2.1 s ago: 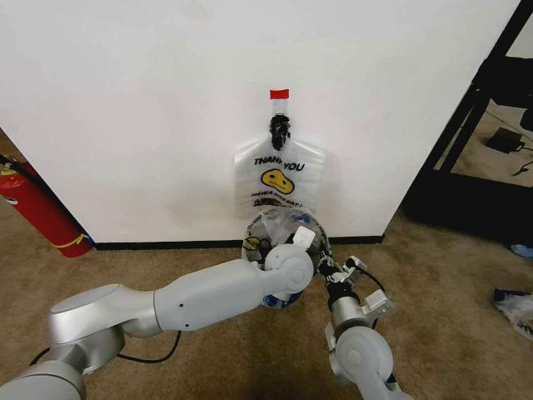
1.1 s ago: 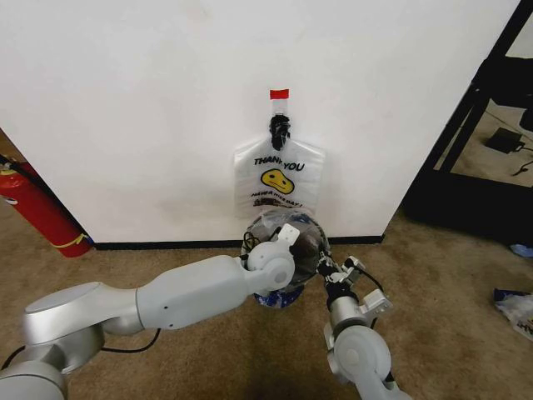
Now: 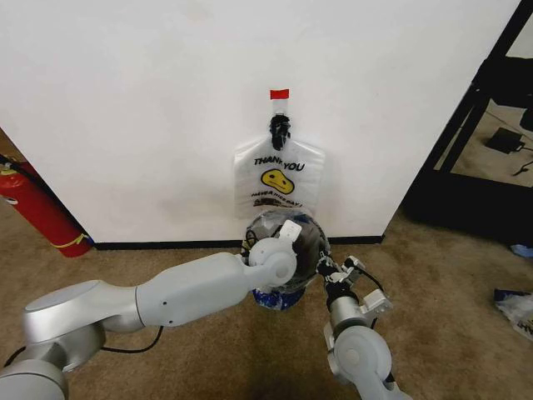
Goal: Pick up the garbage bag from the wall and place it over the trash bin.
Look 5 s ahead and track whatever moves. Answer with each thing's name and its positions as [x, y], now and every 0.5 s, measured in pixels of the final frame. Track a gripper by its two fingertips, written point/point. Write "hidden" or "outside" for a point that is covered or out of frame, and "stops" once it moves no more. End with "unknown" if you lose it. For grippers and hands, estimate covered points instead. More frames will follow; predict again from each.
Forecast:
clear plastic garbage bag with yellow smiley: [286, 250] [283, 249] [281, 251] [281, 253] [275, 253] [275, 253] [279, 252] [276, 254] [279, 253] [281, 256] [286, 255]
robot's left gripper: [282, 249]/[282, 249] [282, 252]/[282, 252] [287, 257]/[287, 257] [292, 255]/[293, 255] [291, 263]/[291, 263] [288, 256]/[289, 256] [281, 261]/[281, 261] [284, 275]/[285, 275] [297, 275]/[297, 275] [294, 262]/[297, 264] [273, 237]/[291, 246]
robot's right gripper: [323, 246]/[323, 246] [321, 247]/[321, 247] [317, 247]/[316, 247] [318, 249]/[318, 248] [311, 248]/[311, 248] [316, 247]/[315, 247] [315, 246]/[315, 246] [312, 246]/[312, 246] [312, 246]/[311, 246] [315, 248]/[314, 248] [320, 247]/[320, 247]

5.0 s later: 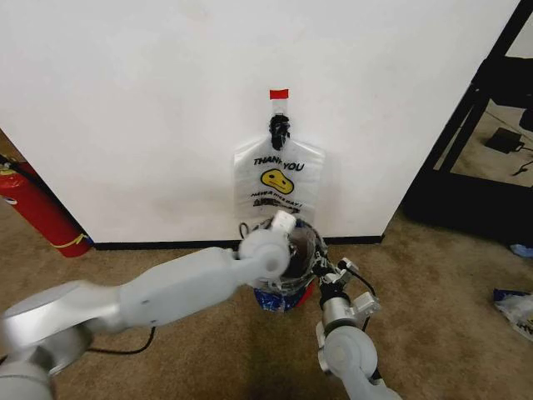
blue patterned trash bin: [286, 263] [293, 256] [294, 253] [295, 251] [296, 250] [295, 250] [292, 251] [287, 251] [281, 259] [274, 268] [266, 277]
clear plastic garbage bag with yellow smiley: [286, 255] [293, 247] [295, 244] [296, 242] [297, 241] [296, 241] [293, 243] [288, 244] [281, 252] [274, 261] [266, 271]
robot's left gripper: [273, 237]/[291, 246] [248, 240]/[278, 246] [245, 254]/[270, 245] [254, 276]/[278, 274] [264, 277]/[276, 278] [271, 276]/[271, 276] [267, 282]/[267, 282] [265, 280]/[265, 280] [255, 287]/[270, 289] [201, 274]/[231, 269] [188, 271]/[219, 265]
robot's right gripper: [320, 247]/[320, 247] [330, 244]/[330, 243] [333, 238]/[333, 237] [337, 239]/[337, 239] [335, 240]/[335, 240] [334, 241]/[334, 240] [330, 242]/[329, 242] [326, 244]/[326, 244] [325, 245]/[325, 244] [305, 262]/[304, 262] [300, 269]/[298, 267]

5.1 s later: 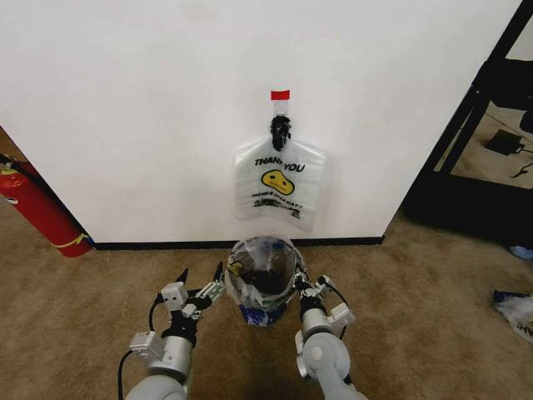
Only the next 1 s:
robot's left gripper: [191, 270]/[222, 264] [197, 268]/[229, 263] [171, 263]/[206, 259]
robot's right gripper: [302, 269]/[298, 265] [312, 273]/[300, 258] [374, 274]/[348, 262]

